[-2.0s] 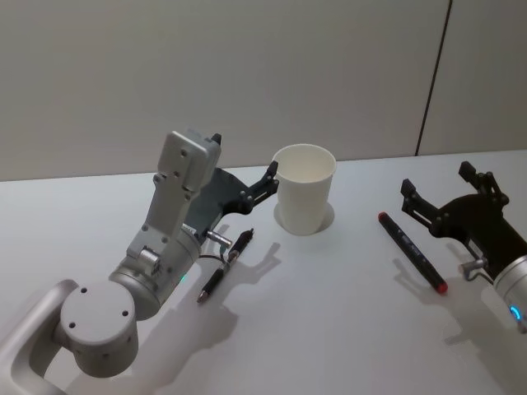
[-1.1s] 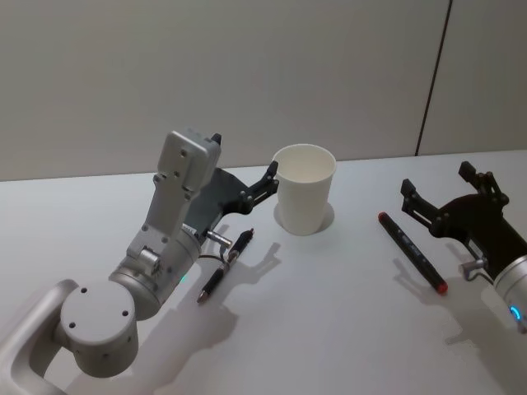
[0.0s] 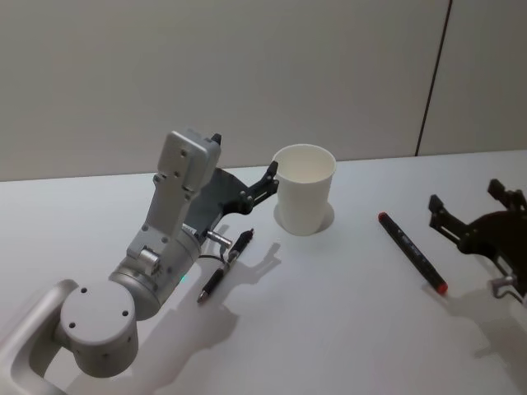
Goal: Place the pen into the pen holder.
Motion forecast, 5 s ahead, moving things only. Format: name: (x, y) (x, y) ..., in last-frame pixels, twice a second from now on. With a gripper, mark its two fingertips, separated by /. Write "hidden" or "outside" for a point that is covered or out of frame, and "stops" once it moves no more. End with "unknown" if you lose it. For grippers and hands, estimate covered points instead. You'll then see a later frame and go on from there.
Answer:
robot's right gripper: (434, 199)/(492, 183) (452, 204)/(511, 188) (440, 204)/(496, 189) (416, 214)/(468, 200) (403, 225)/(453, 209) (387, 230)/(435, 213) (379, 234)/(427, 219) (372, 243)/(420, 228) (369, 245)/(416, 230) (371, 244)/(406, 233) (375, 244)/(404, 234)

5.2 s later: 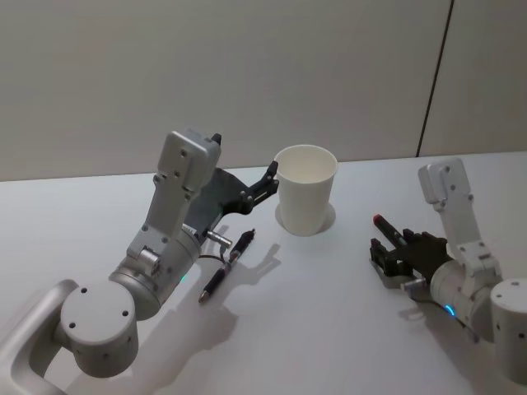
black marker with red ends: (411, 253) (408, 254) (406, 255) (404, 255) (403, 252) (400, 231) (398, 191) (394, 139) (376, 83) (347, 74) (316, 78)
robot's right gripper: (376, 243)/(403, 234) (379, 243)/(401, 235) (382, 242)/(400, 236) (385, 241)/(399, 236) (388, 237)/(397, 234) (385, 215)/(394, 211) (385, 175)/(394, 171) (382, 125)/(392, 121) (365, 72)/(375, 67) (327, 55)/(337, 50) (297, 67)/(306, 61)

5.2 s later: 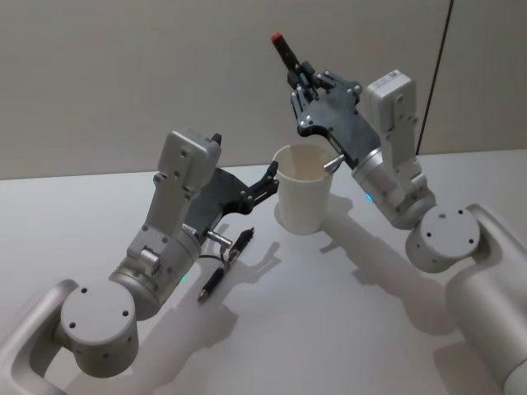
black marker with red ends: (303, 79) (296, 88) (289, 97) (286, 119) (287, 159) (289, 169) (290, 170) stops
robot's right gripper: (291, 73)/(300, 67) (285, 85)/(294, 79) (279, 93)/(288, 87) (273, 98)/(282, 93) (264, 104)/(285, 89) (254, 112)/(295, 83) (278, 99)/(327, 71) (298, 99)/(348, 73) (333, 115)/(384, 93) (364, 136)/(417, 117) (390, 159)/(444, 141)

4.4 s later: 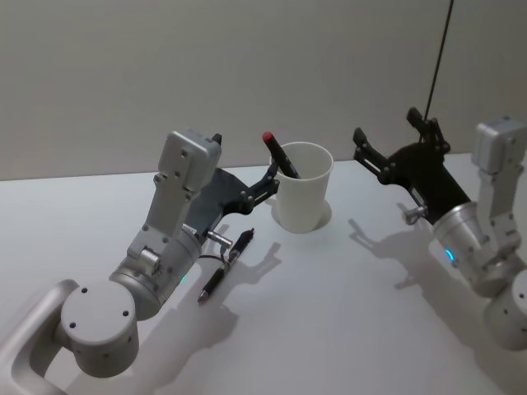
robot's left gripper: (218, 139)/(271, 166) (218, 139)/(271, 166) (218, 139)/(271, 166) (218, 139)/(271, 166) (218, 142)/(270, 169) (208, 161)/(258, 188) (202, 189)/(252, 215) (201, 221)/(250, 246) (197, 240)/(246, 262) (196, 247)/(245, 269) (195, 249)/(243, 270)
robot's right gripper: (358, 132)/(411, 112) (385, 154)/(439, 136) (403, 177)/(458, 160) (405, 182)/(462, 165) stops

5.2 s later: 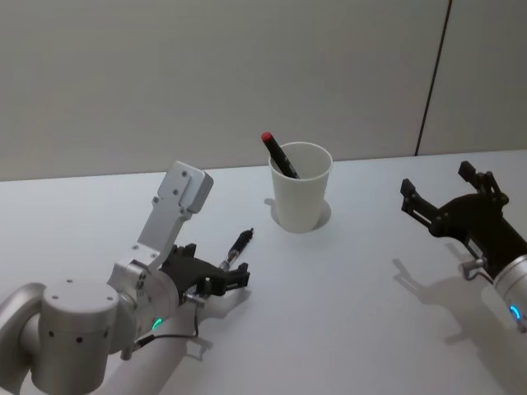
black and silver ballpoint pen: (226, 265) (226, 265) (226, 265) (226, 265) (226, 265) (226, 265) (226, 265) (225, 265) (224, 259) (218, 231) (206, 188)
robot's left gripper: (193, 251)/(242, 271) (194, 254)/(242, 272) (197, 257)/(245, 276) (198, 260)/(246, 279) (197, 260)/(245, 280) (199, 261)/(243, 279) (209, 265)/(233, 275) (215, 269)/(222, 272) (216, 268)/(222, 271) (210, 237)/(217, 240) (195, 194)/(203, 196)

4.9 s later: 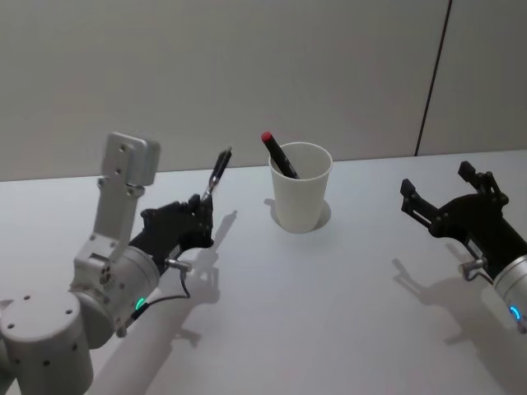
black and silver ballpoint pen: (207, 195) (206, 158) (237, 136) (290, 135) (322, 143) (332, 148) (335, 151) stops
robot's left gripper: (199, 201)/(206, 203) (187, 163)/(195, 165) (227, 142)/(235, 145) (283, 144)/(291, 148) (312, 151)/(320, 156) (321, 154)/(328, 160) stops
robot's right gripper: (405, 183)/(461, 165) (405, 183)/(461, 165) (405, 183)/(461, 165) (405, 183)/(461, 165) (405, 183)/(461, 165) (405, 183)/(461, 165) (405, 183)/(461, 165) (402, 184)/(458, 166) (397, 181)/(451, 165) (404, 162)/(453, 156) (399, 136)/(438, 142)

